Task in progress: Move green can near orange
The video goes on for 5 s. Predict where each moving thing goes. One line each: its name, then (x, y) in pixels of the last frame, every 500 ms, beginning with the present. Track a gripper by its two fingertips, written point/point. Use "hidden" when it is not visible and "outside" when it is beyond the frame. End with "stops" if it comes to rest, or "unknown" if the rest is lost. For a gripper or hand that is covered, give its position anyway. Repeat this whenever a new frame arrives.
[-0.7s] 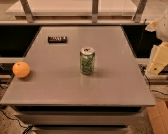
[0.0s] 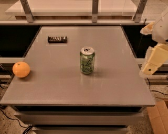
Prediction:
green soda can: (87, 61) (87, 61) (87, 61) (87, 61) (87, 61) (87, 61) (86, 60) (84, 57) (82, 52) (74, 47) (71, 46)
robot gripper: (140, 75)/(141, 32) (126, 78)/(129, 39) (112, 81)/(117, 47) (101, 83)/(107, 52) (94, 80)/(101, 52) (87, 74)/(94, 54) (84, 67)/(90, 54) (82, 64)/(87, 52) (81, 59)/(86, 47) (73, 54)/(79, 42) (70, 53)/(76, 40)

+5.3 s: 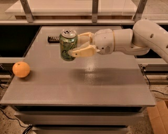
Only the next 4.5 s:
green soda can: (69, 45) (58, 49) (49, 55) (42, 60) (37, 63) (32, 65) (29, 66) (28, 65) (28, 63) (28, 65)
orange: (21, 70) (21, 70) (21, 70) (21, 70) (21, 70) (21, 70) (20, 69) (19, 69) (17, 67) (27, 57)
robot gripper: (69, 53)/(73, 40) (59, 56)/(63, 44) (51, 62)/(54, 50) (44, 66)/(46, 55) (39, 69)/(41, 57) (34, 71)/(37, 59) (31, 71)/(34, 60) (31, 71)/(33, 59) (30, 70)/(32, 57) (38, 78)/(32, 51)

